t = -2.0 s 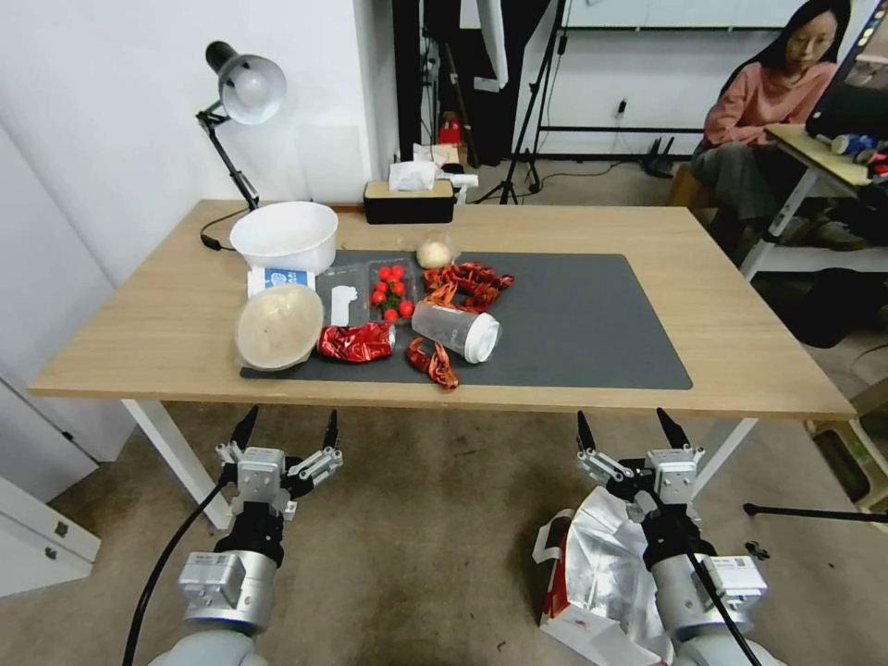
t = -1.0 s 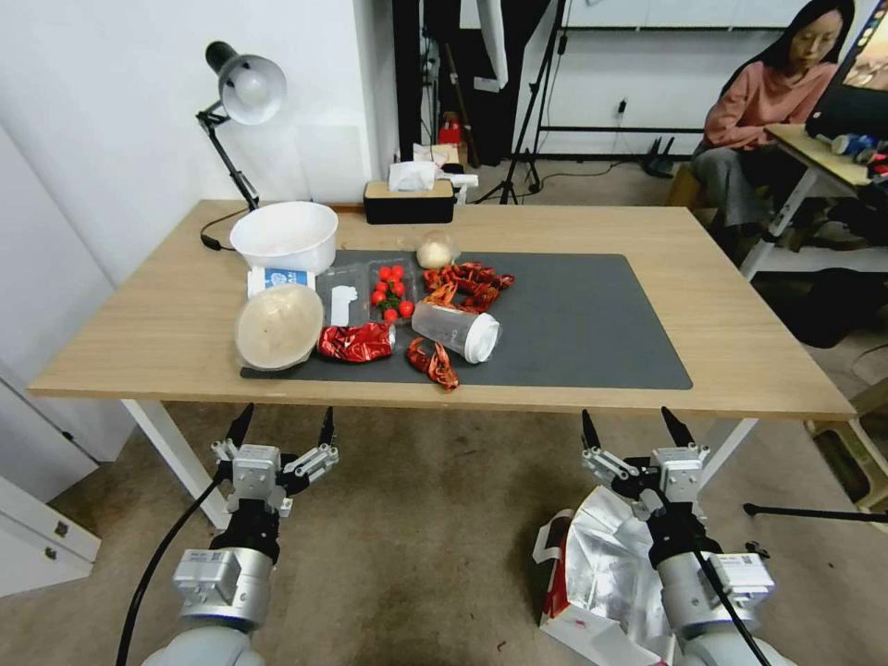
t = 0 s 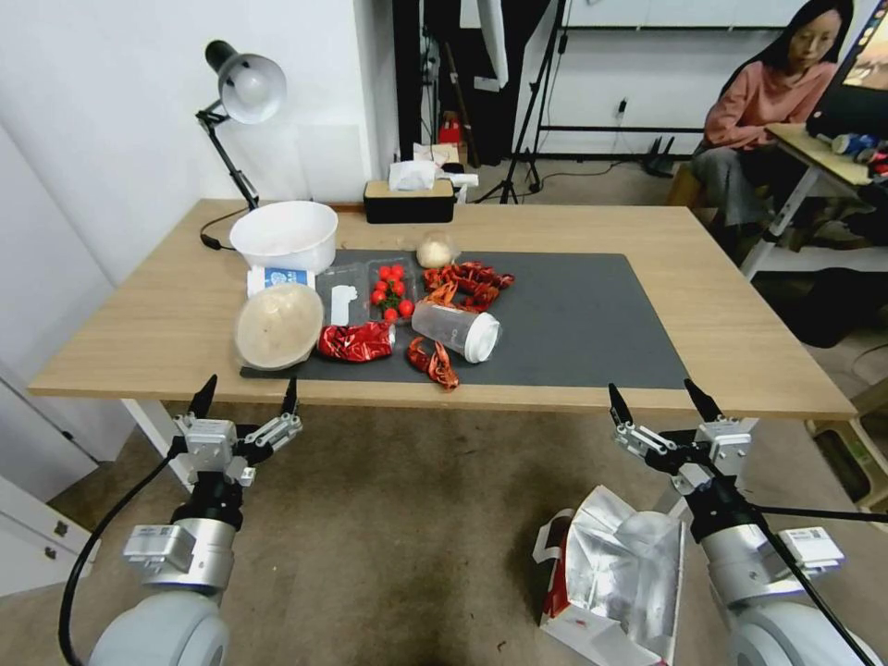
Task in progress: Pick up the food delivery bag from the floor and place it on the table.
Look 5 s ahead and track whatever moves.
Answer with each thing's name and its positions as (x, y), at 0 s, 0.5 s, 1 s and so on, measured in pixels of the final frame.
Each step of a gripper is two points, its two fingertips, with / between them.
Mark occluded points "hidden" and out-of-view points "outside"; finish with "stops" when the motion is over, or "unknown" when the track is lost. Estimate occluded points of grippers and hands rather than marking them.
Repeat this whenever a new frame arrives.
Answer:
red and white food delivery bag: (612, 579) (616, 576) (620, 573) (623, 570) (626, 567) (629, 565) (633, 562) (636, 558) (641, 555) (645, 552) (649, 549)
robot's left gripper: (221, 376)/(297, 377) (229, 379)/(304, 381) (235, 381)/(309, 384) (236, 384)/(310, 387) (236, 385)/(310, 387) (236, 386)/(309, 388) (237, 388)/(310, 390) (238, 389)/(310, 391) (244, 390)/(317, 393) stops

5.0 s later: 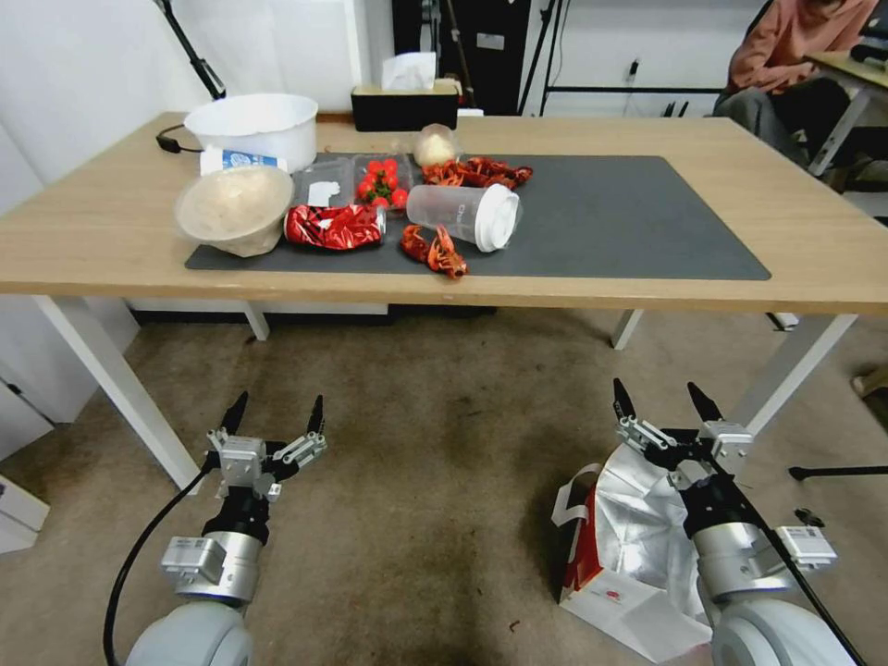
red and white food delivery bag: (649, 549) (653, 545) (658, 541) (663, 537) (668, 534) (673, 530) (678, 526) stops
robot's right gripper: (690, 384)/(619, 381) (692, 381)/(620, 377) (692, 383)/(621, 378) (688, 388)/(617, 384) (689, 387)/(619, 382) (695, 383)/(624, 378) (699, 381)/(627, 375) (700, 382)/(628, 376) (744, 381)/(666, 372) (877, 412)/(784, 396) (861, 435)/(780, 419)

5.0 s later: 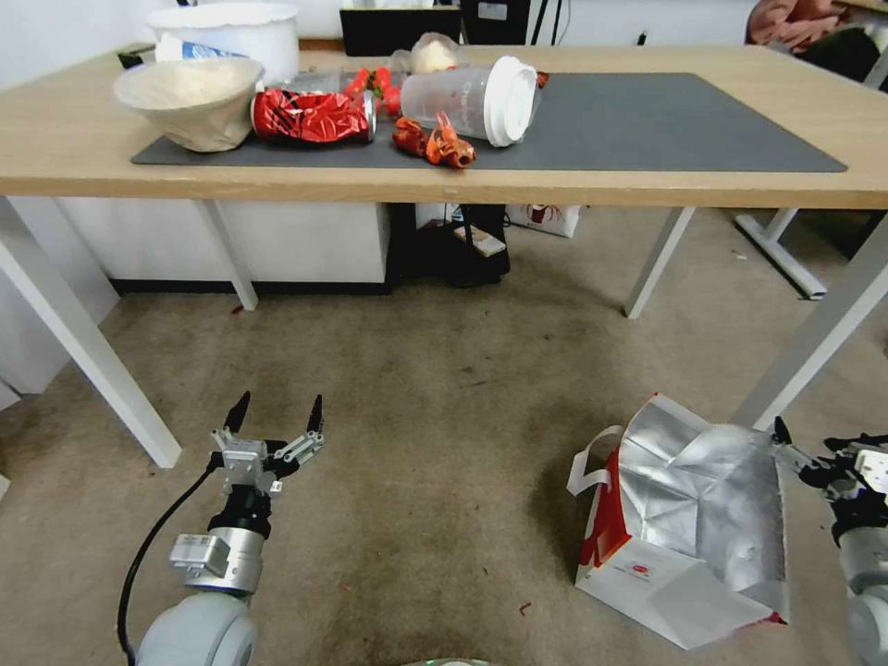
red and white food delivery bag: (683, 523) (683, 523) (683, 523) (682, 522) (680, 519) (674, 518) (622, 497) (633, 518) (636, 538) stops
robot's left gripper: (251, 392)/(320, 395) (246, 392)/(316, 395) (243, 393)/(313, 395) (240, 392)/(311, 394) (241, 392)/(311, 394) (240, 390)/(310, 392) (239, 385)/(309, 390) (233, 381)/(304, 385) stops
robot's right gripper: (861, 435)/(780, 419) (827, 443)/(759, 429) (789, 455)/(748, 444) (762, 458)/(759, 458) (754, 449)/(753, 449) (692, 387)/(692, 387) (622, 346)/(622, 346) (619, 365)/(619, 365) (626, 377)/(626, 377) (627, 387)/(627, 388) (626, 389)/(626, 389)

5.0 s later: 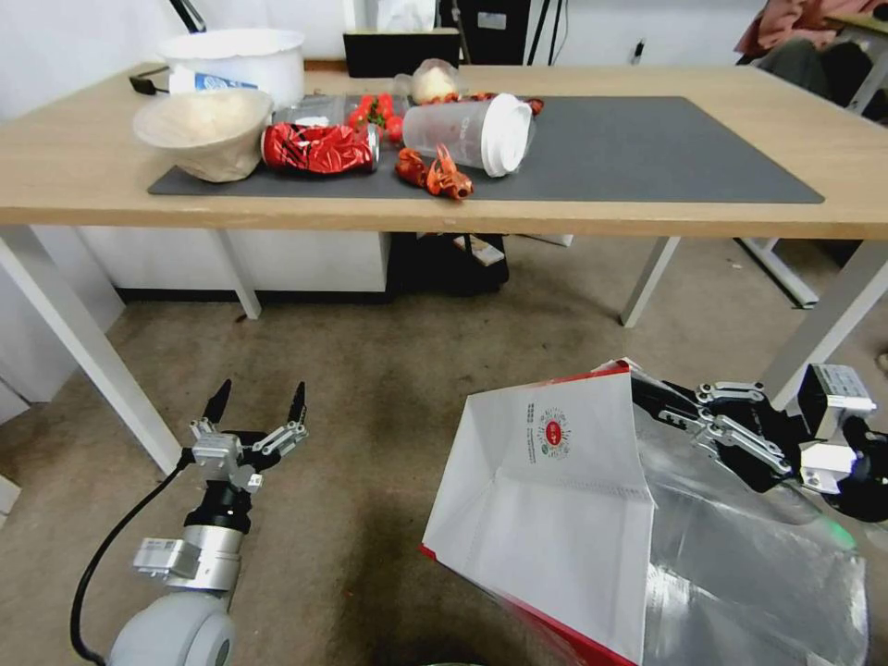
red and white food delivery bag: (634, 544) (634, 544) (634, 546) (625, 548) (623, 554) (622, 554) (622, 552) stops

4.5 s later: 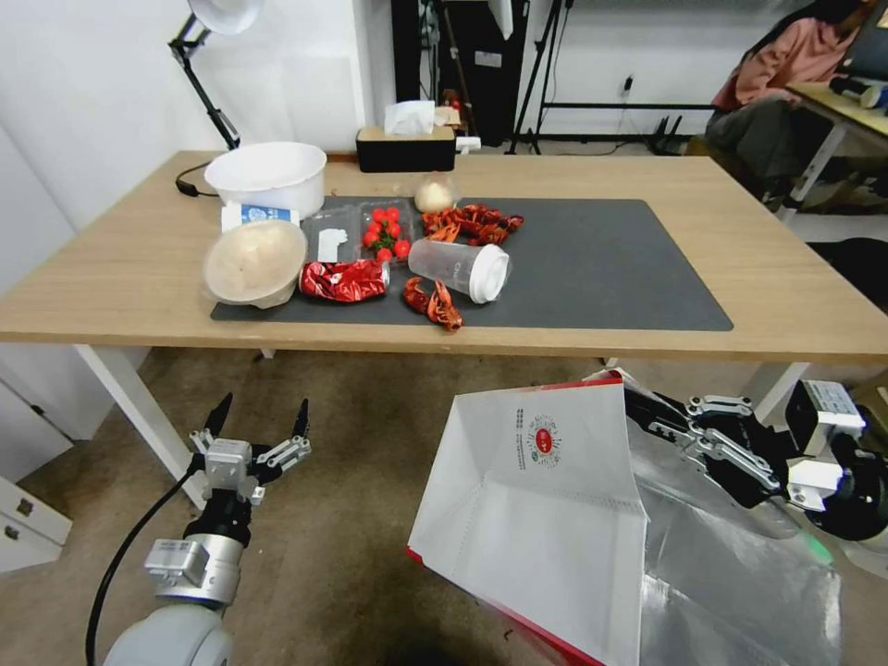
red and white food delivery bag: (616, 549) (616, 549) (616, 549) (616, 548) (615, 549) (615, 549) (614, 545) (613, 533) (604, 458) (615, 346) (651, 264)
robot's right gripper: (617, 398)/(617, 399) (618, 397)/(618, 398) (617, 398)/(617, 399) (619, 397)/(619, 397) (621, 395)/(621, 396) (618, 399)/(618, 399) (617, 400)/(617, 400) (617, 389)/(617, 389) (646, 261)/(646, 261) (716, 136)/(716, 136) (779, 95)/(779, 95)

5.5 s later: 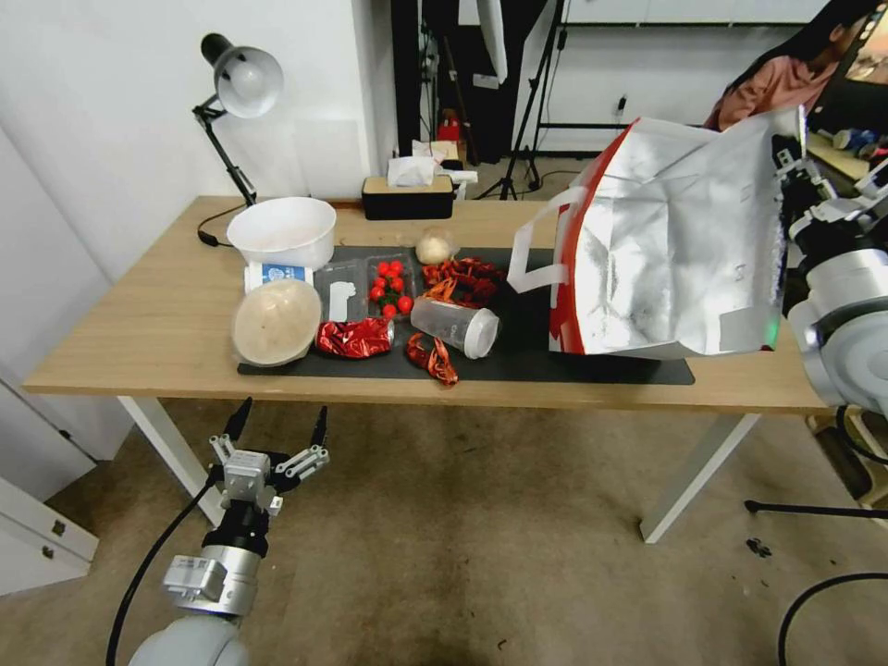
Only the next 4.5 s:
red and white food delivery bag: (658, 244) (656, 241) (642, 238) (628, 235) stops
robot's right gripper: (782, 137)/(782, 137) (781, 150)/(776, 146) (803, 152)/(774, 129) (815, 171)/(758, 156) (791, 235)/(712, 236) (733, 324)/(658, 331) (714, 378)/(642, 381) (706, 407)/(637, 407) (700, 416)/(632, 415) (701, 415)/(633, 414)

